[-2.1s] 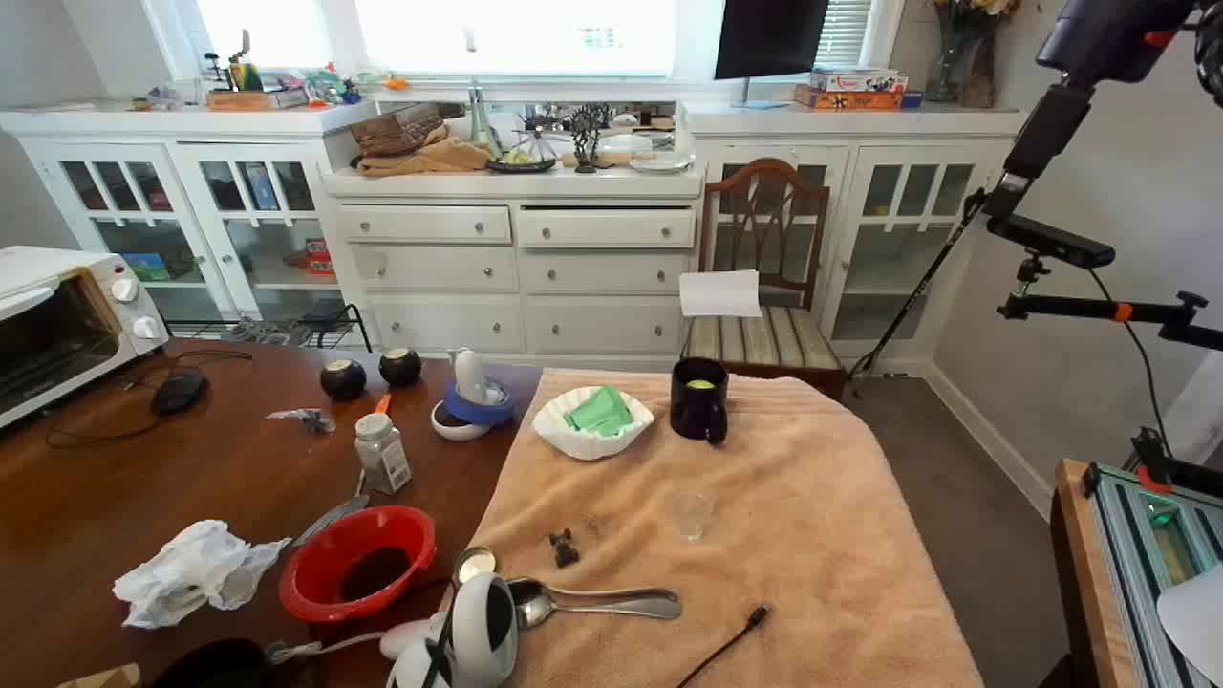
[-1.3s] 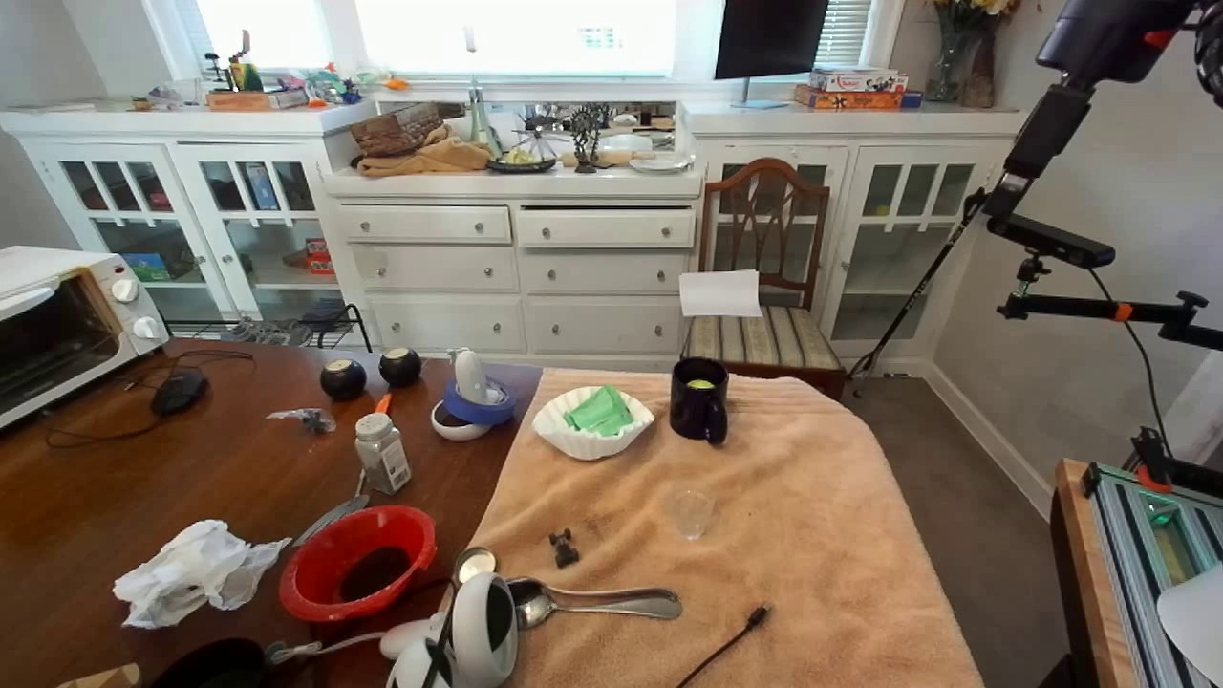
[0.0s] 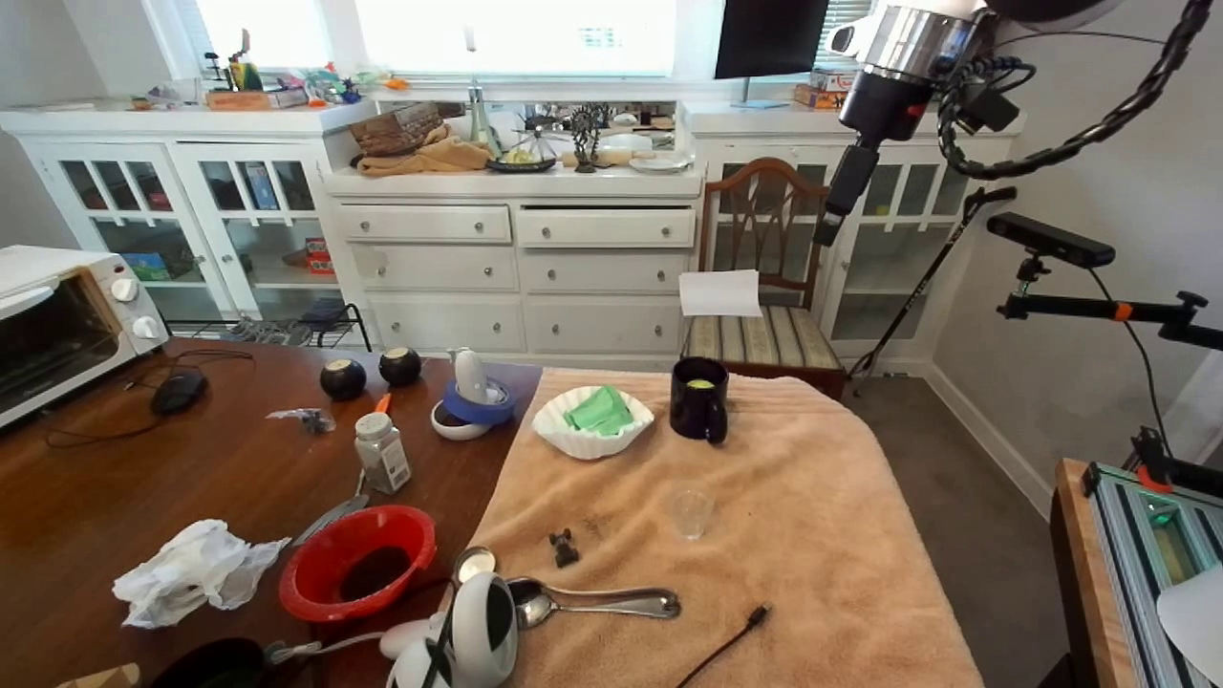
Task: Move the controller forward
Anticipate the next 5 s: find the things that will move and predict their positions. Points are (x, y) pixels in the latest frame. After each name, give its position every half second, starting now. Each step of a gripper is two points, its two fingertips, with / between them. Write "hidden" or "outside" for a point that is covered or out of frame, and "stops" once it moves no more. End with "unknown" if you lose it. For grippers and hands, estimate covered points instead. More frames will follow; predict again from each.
gripper: (831, 223)/(823, 244) (827, 223)/(818, 244) (743, 243)/(719, 263) (629, 263)/(597, 281) (604, 266)/(570, 284) (551, 271)/(523, 293) (514, 306)/(490, 332) (505, 356)/(480, 387) (490, 353)/(467, 384) (483, 349)/(458, 379) (469, 362)/(453, 381)

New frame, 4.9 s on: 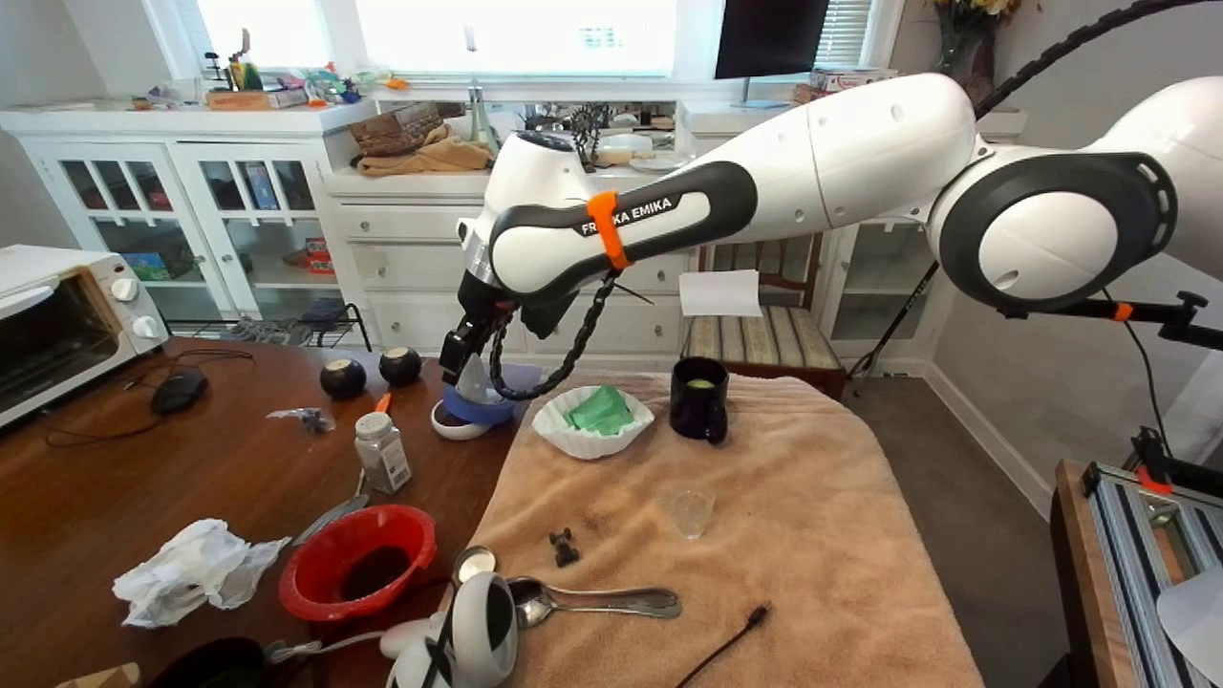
white VR controller: (466, 398) (466, 399) (455, 359) (445, 355) (442, 354) (430, 343) (427, 357) (446, 357) (428, 380) (500, 387) (543, 396)
blue tape roll: (480, 401) (480, 403) (470, 363) (461, 356) (459, 354) (447, 343) (444, 354) (465, 355) (449, 380) (521, 384) (564, 394)
gripper: (473, 359)/(453, 382) (469, 363)/(457, 376) (459, 321)/(446, 332) (438, 307)/(427, 320) (442, 309)/(431, 322) (415, 294)/(403, 313) (414, 298)/(400, 320) (429, 300)/(415, 322) (413, 322)/(393, 347) (477, 321)/(455, 350) (528, 333)/(508, 363)

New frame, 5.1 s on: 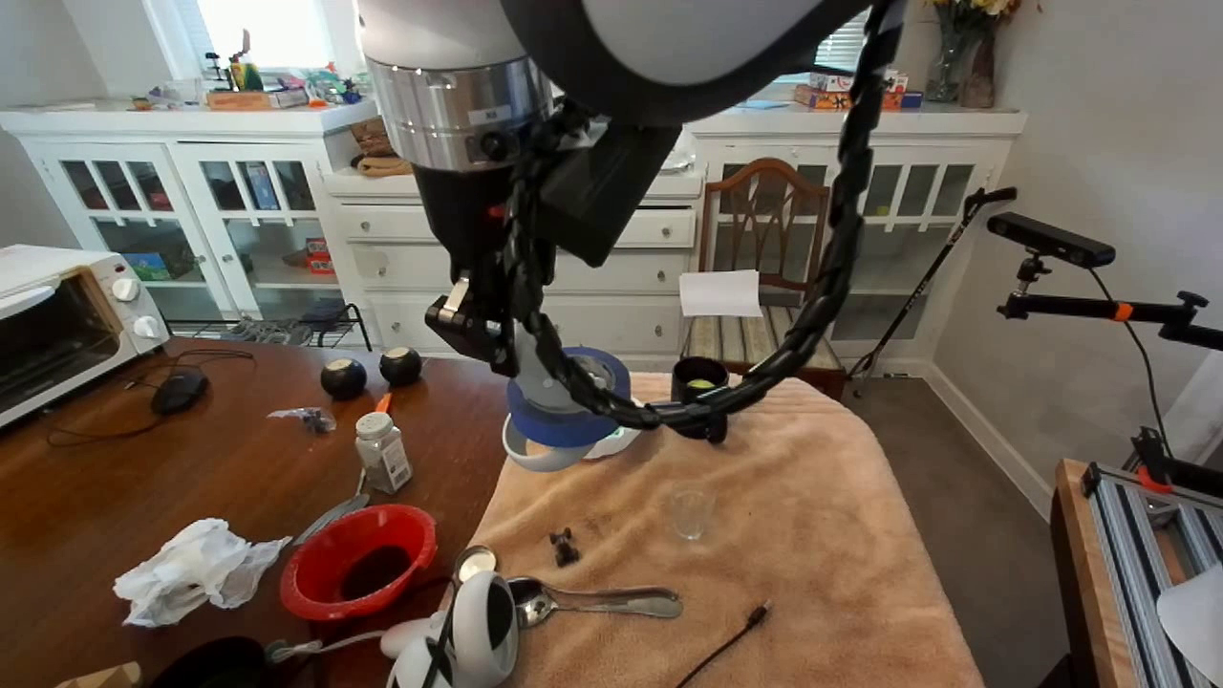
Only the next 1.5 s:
white VR controller: (548, 398) (585, 432) (609, 453) (612, 453)
blue tape roll: (569, 396) (600, 435) (622, 457) (631, 452)
gripper: (528, 334)/(508, 365) (575, 343)/(560, 369) (597, 364)/(584, 389) (611, 372)/(598, 397)

